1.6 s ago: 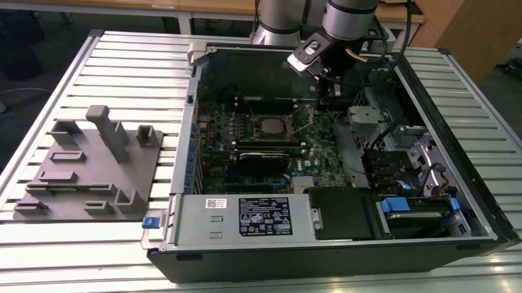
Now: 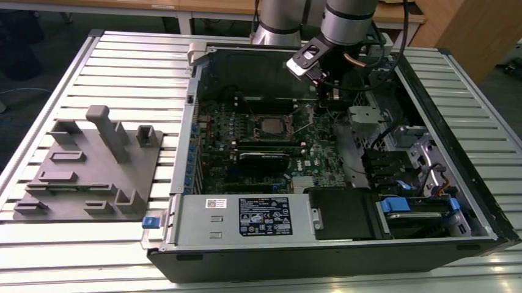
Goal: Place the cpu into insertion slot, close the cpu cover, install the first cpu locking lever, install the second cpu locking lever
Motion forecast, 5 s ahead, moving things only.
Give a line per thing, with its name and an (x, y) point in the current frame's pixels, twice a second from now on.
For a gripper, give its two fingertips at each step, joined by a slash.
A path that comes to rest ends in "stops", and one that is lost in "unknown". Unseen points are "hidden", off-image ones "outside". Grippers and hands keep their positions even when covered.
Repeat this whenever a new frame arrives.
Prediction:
metal cpu socket cover: (300, 120) (300, 120) (300, 120) (300, 120) (300, 120) (299, 119) (298, 118) (297, 117) (294, 116) (290, 116) (279, 122)
gripper: (319, 118)/(318, 118) (318, 118)/(318, 118) (318, 118)/(318, 118) (317, 118)/(317, 118) (316, 118)/(316, 118) (314, 118)/(314, 118) (312, 118)/(312, 118) (308, 118)/(308, 118) (303, 118)/(303, 118) (297, 118)/(297, 118) (291, 118)/(291, 118)

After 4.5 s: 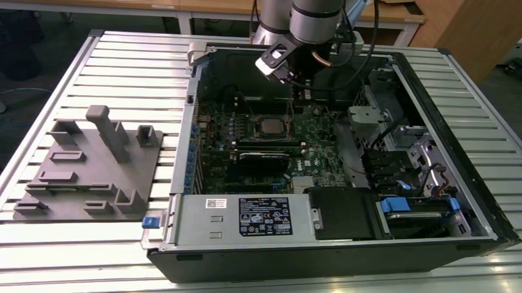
metal cpu socket cover: (290, 116) (279, 122) (273, 125) stops
gripper: (297, 118)/(297, 118) (291, 118)/(291, 118) (290, 118)/(290, 118) (289, 118)/(289, 118) (288, 118)/(288, 118) (288, 119)/(288, 118) (285, 119)/(285, 119) (283, 120)/(282, 120) (278, 121)/(278, 121) stops

